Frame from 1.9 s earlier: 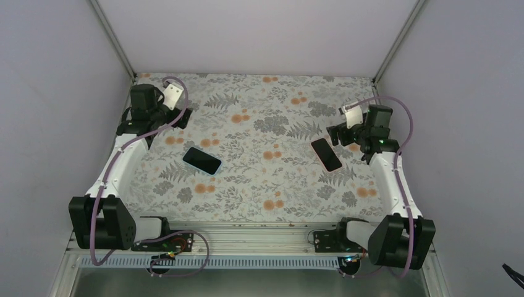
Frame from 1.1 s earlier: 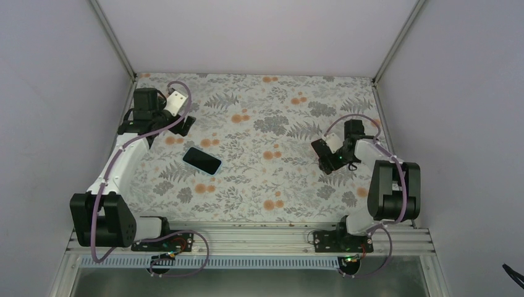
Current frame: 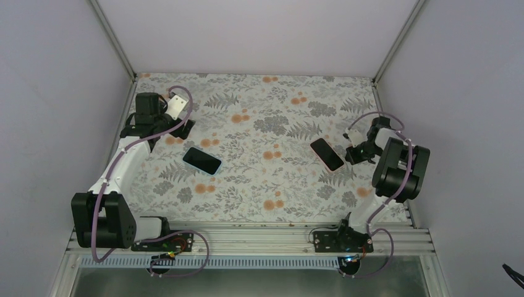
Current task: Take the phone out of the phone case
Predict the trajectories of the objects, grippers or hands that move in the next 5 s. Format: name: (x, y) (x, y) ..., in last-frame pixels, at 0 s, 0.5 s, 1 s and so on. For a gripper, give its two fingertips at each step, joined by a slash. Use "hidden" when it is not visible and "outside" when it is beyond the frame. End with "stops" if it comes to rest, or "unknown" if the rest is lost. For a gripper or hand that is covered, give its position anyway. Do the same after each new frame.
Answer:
black phone with magenta edge: (327, 154) (311, 153) (308, 153) (308, 153) (308, 153) (308, 151) stops
pink phone case: (327, 154) (311, 153) (308, 153) (308, 153) (308, 153) (308, 151) stops
robot's left gripper: (172, 108)/(194, 122) (171, 108)/(194, 122) (170, 108)/(192, 122) (163, 104)/(188, 119) (164, 106)/(188, 121) (165, 107)/(188, 122) (199, 101)/(215, 121) (234, 105)/(244, 125) (226, 105)/(237, 127) (224, 103)/(236, 125) (227, 106)/(238, 127)
robot's right gripper: (347, 159)/(347, 159) (302, 161)/(303, 160) (311, 168)/(318, 147) (319, 154)/(318, 133) (319, 158)/(315, 137) (315, 161)/(310, 142) (315, 156)/(313, 144) (310, 152)/(308, 131) (315, 152)/(309, 132) (318, 156)/(311, 137) (317, 152)/(312, 137)

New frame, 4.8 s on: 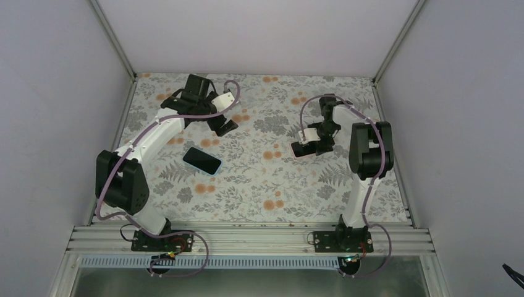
black phone with magenta edge: (308, 148) (305, 147) (285, 124) (276, 118) (273, 121) (268, 127) (272, 134) (272, 136) (263, 158) (269, 150) (269, 149)
pink phone case: (308, 148) (305, 147) (285, 124) (276, 118) (273, 121) (268, 127) (272, 134) (272, 135) (263, 157) (269, 149) (269, 148)
robot's left gripper: (225, 105)/(237, 126) (233, 106)/(244, 125) (259, 112)/(268, 123) (262, 115)/(270, 122) (264, 116)/(265, 117) (258, 124)/(259, 126) (264, 131)/(265, 134) (266, 134)/(266, 136) (253, 152)/(252, 155) (258, 144)/(257, 147) (260, 143)/(259, 146)
robot's right gripper: (318, 155)/(312, 139) (313, 155)/(310, 139) (289, 135)/(291, 115) (278, 127)/(282, 108) (276, 127)/(281, 106) (297, 138)/(297, 113) (294, 141)/(291, 119) (291, 140)/(288, 119) (306, 116)/(307, 97) (292, 153)/(289, 129) (290, 151)/(289, 130)

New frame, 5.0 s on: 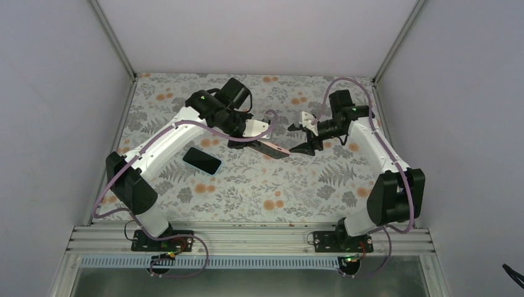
black phone with magenta edge: (269, 148) (271, 148) (270, 147) (268, 143) (265, 136) (264, 141) (261, 137) (262, 111) (267, 54) (269, 36) (269, 34)
pink phone case: (269, 148) (271, 147) (270, 146) (268, 142) (266, 135) (265, 139) (262, 136) (263, 110) (269, 54) (269, 36) (269, 34)
robot's left gripper: (260, 143)/(259, 146) (260, 142)/(259, 145) (260, 141)/(259, 144) (259, 140)/(259, 143) (258, 133)/(258, 136) (257, 136)/(257, 139) (255, 132)/(255, 135) (257, 78)/(262, 108) (259, 50)/(276, 79) (259, 42)/(281, 64) (257, 42)/(279, 63)
robot's right gripper: (290, 151)/(289, 130) (291, 155)/(290, 135) (290, 154)/(289, 135) (290, 149)/(290, 131) (286, 134)/(290, 117) (270, 142)/(269, 124) (265, 138)/(264, 137) (268, 123)/(268, 122) (274, 53)/(275, 53) (274, 48)/(275, 47) (275, 47)/(276, 46)

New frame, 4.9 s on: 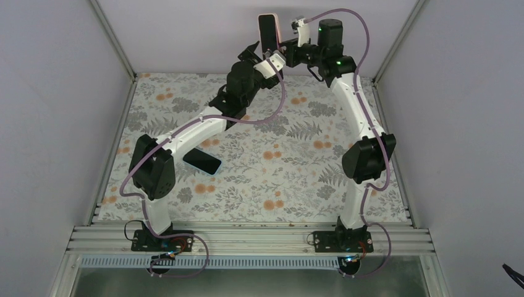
black phone with magenta edge: (269, 34) (269, 34) (271, 32) (274, 31) (272, 41) (205, 46) (167, 115) hidden (167, 150) stops
pink phone case: (269, 34) (270, 34) (273, 32) (275, 31) (274, 41) (295, 76) (304, 117) (311, 129) stops
robot's left gripper: (258, 42)/(279, 63) (256, 42)/(279, 61) (257, 36)/(274, 50) (266, 43)/(272, 48) (265, 53)/(268, 56) (206, 41)/(207, 42) (157, 116)/(158, 118) (161, 146)/(162, 147) (171, 140)/(178, 164) (152, 88)/(174, 112) (135, 89)/(163, 106)
robot's right gripper: (275, 47)/(276, 47) (274, 47)/(275, 47) (273, 43)/(274, 43) (271, 47)/(272, 46) (273, 55)/(274, 55) (302, 77)/(304, 76) (309, 134)/(309, 133) (316, 134)/(317, 134) (316, 131)/(333, 120) (235, 144)/(244, 122) (203, 167)/(210, 147)

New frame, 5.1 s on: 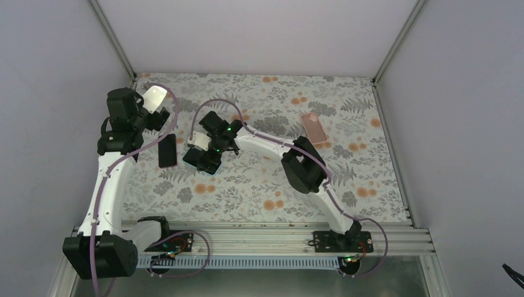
black phone in light blue case: (201, 161) (201, 161) (201, 161) (204, 161) (220, 160) (220, 167) stops
robot's left gripper: (134, 91)/(162, 108) (130, 91)/(159, 106) (124, 97)/(154, 110) (123, 99)/(153, 112) (126, 99)/(156, 112) (131, 99)/(160, 113) (130, 98)/(159, 112) (129, 101)/(158, 114) (129, 101)/(159, 114) (130, 102)/(160, 115) (148, 107)/(173, 121)
robot's right gripper: (199, 169)/(207, 148) (189, 165)/(189, 164) (181, 173)/(181, 172) (195, 154)/(195, 154) (220, 142)/(220, 141) (235, 159)/(240, 149) (224, 161)/(232, 141) (223, 181)/(231, 161) (223, 181)/(230, 160) (225, 183)/(231, 161) (228, 179)/(233, 162)

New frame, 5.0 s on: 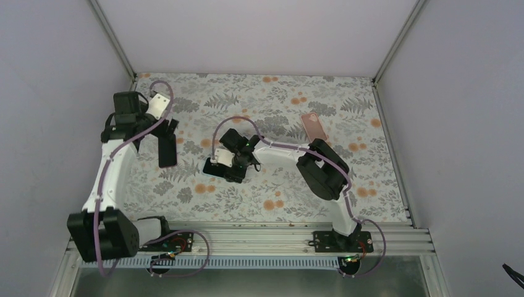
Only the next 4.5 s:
black phone in light blue case: (222, 169) (221, 146) (214, 132) (210, 128) (217, 129) (229, 133) (232, 134) (234, 135) stops
robot's left gripper: (153, 109)/(177, 122) (192, 128)/(202, 133) (196, 130)/(205, 133) (204, 127)/(206, 128) (207, 125)/(207, 126) (223, 132)/(223, 134) (225, 134)/(225, 137) (229, 135)/(228, 137) (233, 135)/(232, 138) (234, 132)/(234, 135)
robot's right gripper: (229, 179)/(234, 162) (227, 156)/(233, 138) (218, 143)/(225, 124) (214, 139)/(222, 121) (224, 145)/(231, 120) (249, 147)/(245, 125) (254, 148)/(249, 129) (256, 147)/(253, 130) (257, 139)/(257, 122) (259, 139)/(259, 121)

